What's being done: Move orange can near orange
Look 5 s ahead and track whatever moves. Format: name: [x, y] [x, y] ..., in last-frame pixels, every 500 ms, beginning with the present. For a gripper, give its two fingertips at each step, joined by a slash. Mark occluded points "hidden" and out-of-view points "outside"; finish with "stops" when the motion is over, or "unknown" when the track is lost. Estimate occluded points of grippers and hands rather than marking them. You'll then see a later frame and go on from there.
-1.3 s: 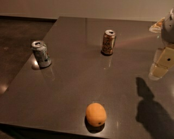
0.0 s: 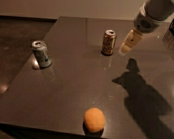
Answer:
copper orange soda can: [109, 43] [109, 43] [109, 43] [109, 42] [108, 42] [107, 42] [103, 46] [96, 54] [93, 59] [93, 65] [96, 72]
robot gripper: [121, 54]/[127, 35] [111, 50]/[117, 35] [101, 47]/[108, 35] [101, 45]/[107, 35] [102, 42]/[106, 35] [101, 42]/[104, 36] [96, 48]/[100, 39] [90, 56]/[93, 45] [88, 63]/[90, 50] [89, 70]/[89, 54] [93, 78]/[90, 60]

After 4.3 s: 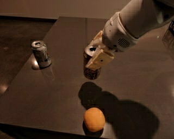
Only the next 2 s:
copper orange soda can: [92, 62] [95, 70] [98, 77] [98, 84] [99, 86]
robot gripper: [88, 67]/[89, 52] [91, 75]/[90, 58] [95, 83]/[91, 64] [98, 91]/[92, 71] [99, 93]/[92, 73]

